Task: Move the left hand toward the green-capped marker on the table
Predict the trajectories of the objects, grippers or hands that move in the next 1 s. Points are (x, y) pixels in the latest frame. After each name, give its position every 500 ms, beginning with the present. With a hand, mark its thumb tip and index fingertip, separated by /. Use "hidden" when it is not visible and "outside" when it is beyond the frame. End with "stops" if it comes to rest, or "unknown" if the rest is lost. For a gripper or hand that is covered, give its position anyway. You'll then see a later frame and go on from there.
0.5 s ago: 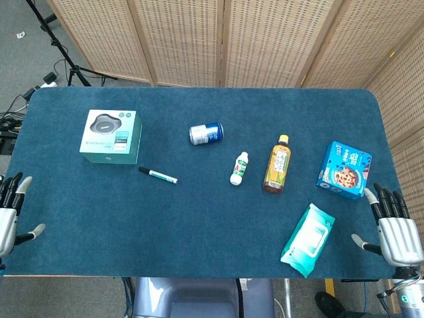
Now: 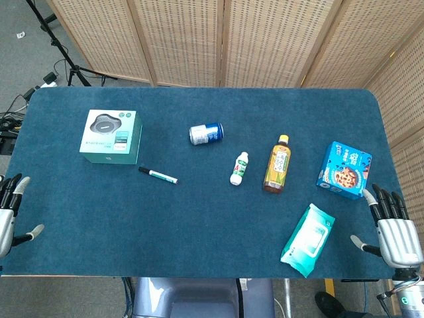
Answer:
left robot hand: (42, 226)/(29, 178) (53, 208)/(52, 174) (105, 203)/(114, 174)

